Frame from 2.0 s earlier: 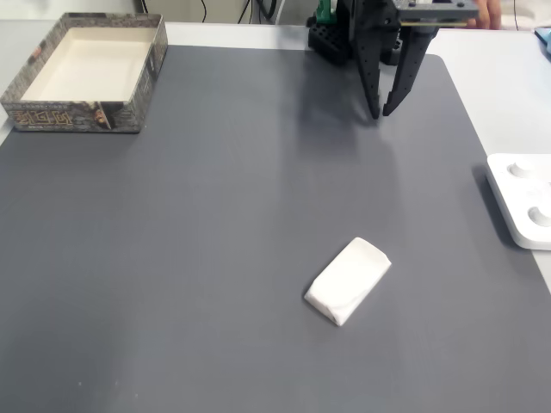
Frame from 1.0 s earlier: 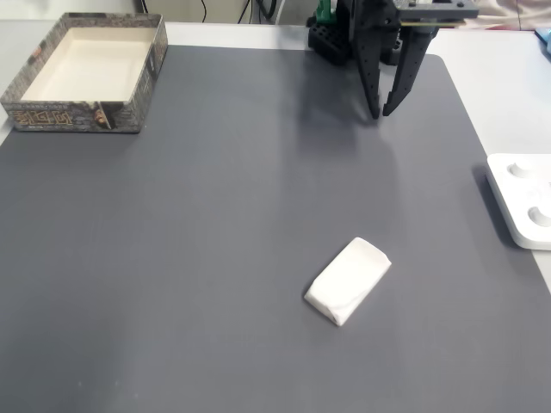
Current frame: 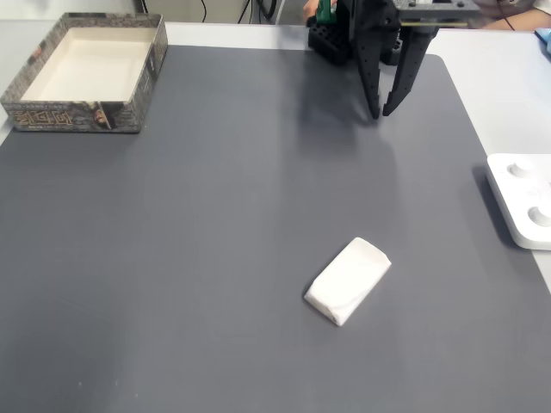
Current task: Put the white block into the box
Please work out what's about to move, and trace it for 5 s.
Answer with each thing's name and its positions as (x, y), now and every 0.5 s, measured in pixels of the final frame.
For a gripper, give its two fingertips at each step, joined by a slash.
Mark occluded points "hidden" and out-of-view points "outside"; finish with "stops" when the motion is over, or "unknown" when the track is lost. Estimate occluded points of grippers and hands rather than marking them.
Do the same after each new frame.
black robot gripper: (375, 118)/(385, 115) (375, 118)/(384, 115) (373, 114)/(383, 110) (373, 102)/(384, 100) (377, 128)/(388, 126) (380, 155)/(393, 153) (381, 181)/(394, 178) (371, 204)/(385, 202) (361, 226)/(375, 225) (352, 245)/(367, 244) (351, 245)/(365, 247)

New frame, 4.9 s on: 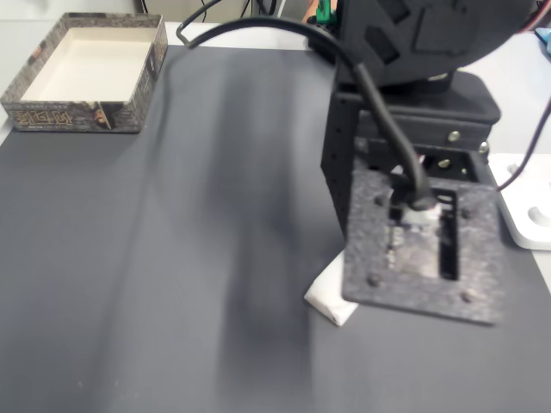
black robot gripper: (350, 246)/(365, 247) (353, 242)/(365, 249) (345, 243)/(356, 250) (341, 245)/(352, 253) (335, 243)/(352, 253) (330, 244)/(369, 264) (326, 247)/(383, 275) (325, 257)/(383, 285) (324, 267)/(382, 296) (323, 268)/(380, 296) (323, 267)/(377, 295)

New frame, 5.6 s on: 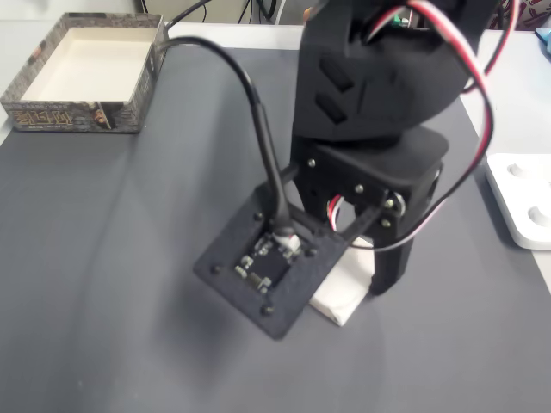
white block: (348, 281) (346, 281) (344, 280) (344, 263) (336, 187) (305, 96) (243, 73) (182, 50) (130, 33) (103, 30) (94, 35)
black robot gripper: (323, 265)/(374, 293) (324, 268)/(370, 293) (326, 270)/(366, 294) (327, 256)/(363, 279) (317, 171)/(356, 200) (286, 81)/(321, 110) (228, 59)/(255, 86) (170, 38)/(189, 63) (121, 21)/(136, 44) (92, 17)/(112, 39) (79, 24)/(111, 41)

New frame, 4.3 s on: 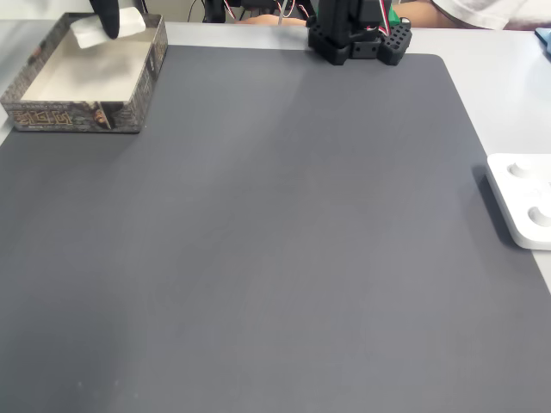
white block: (108, 28) (96, 34) (91, 36) (93, 53) (95, 69) (98, 78) stops
black robot gripper: (98, 15)/(113, 38) (82, 20)/(110, 41) (76, 29)/(112, 41) (78, 47)/(113, 58) (78, 63)/(118, 70) (74, 64)/(134, 68) (59, 49)/(128, 56) (41, 7)/(111, 22) (95, 8)/(131, 13) (193, 33)/(203, 32) (280, 58)/(290, 56)

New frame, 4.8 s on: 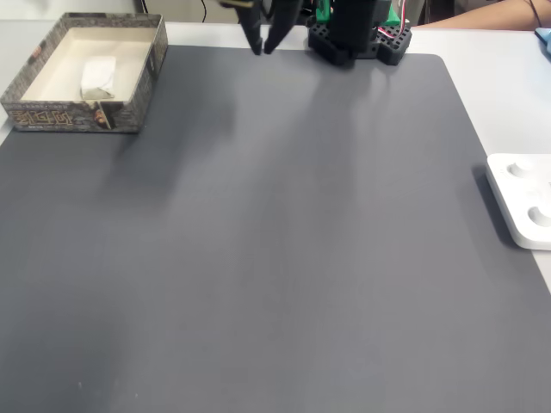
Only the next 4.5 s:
black robot gripper: (257, 54)/(268, 52) (314, 64)/(324, 62) (370, 74)/(381, 72) (387, 88)/(397, 85) (391, 96)/(400, 93) (384, 114)/(394, 111) stops

